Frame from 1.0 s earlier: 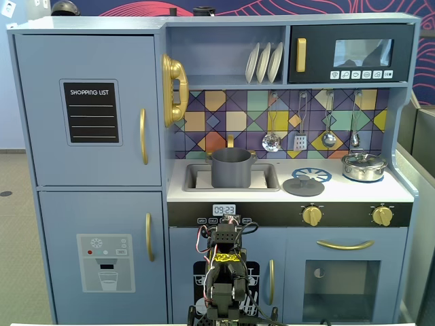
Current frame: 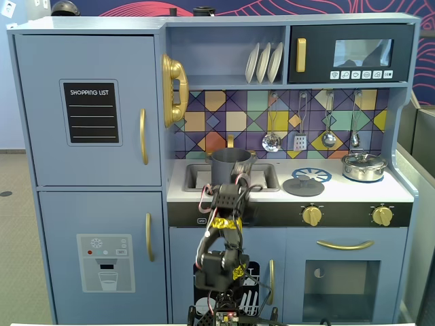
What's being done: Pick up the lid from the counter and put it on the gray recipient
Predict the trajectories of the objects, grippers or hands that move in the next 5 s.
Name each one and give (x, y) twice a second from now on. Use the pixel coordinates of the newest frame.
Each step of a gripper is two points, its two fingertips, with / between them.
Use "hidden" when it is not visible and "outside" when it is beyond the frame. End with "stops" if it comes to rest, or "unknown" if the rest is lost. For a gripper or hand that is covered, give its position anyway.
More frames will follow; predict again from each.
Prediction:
gray pot lid: (303, 186) (303, 186) (303, 186) (303, 186) (303, 186) (304, 186) (301, 175) (260, 143) (237, 145) (235, 147) (234, 150)
black robot gripper: (241, 192)/(247, 193) (268, 188)/(278, 188) (291, 186)/(304, 186) (297, 186)/(310, 187) (300, 181)/(313, 183) (302, 181)/(309, 181) (296, 170)/(304, 170) (256, 138)/(263, 139) (233, 139)/(241, 139) (231, 141)/(240, 142) (229, 144)/(240, 144)

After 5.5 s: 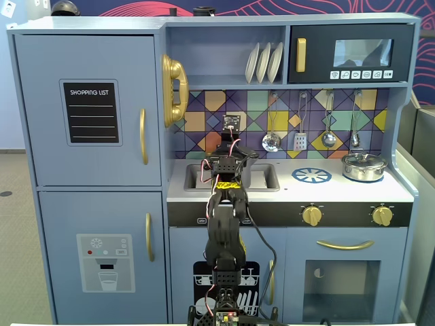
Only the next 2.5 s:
black robot gripper: (228, 146)/(239, 147) (222, 154)/(233, 154) (224, 208)/(231, 208) (225, 225)/(230, 225) (225, 230)/(230, 230) (225, 233)/(230, 233)

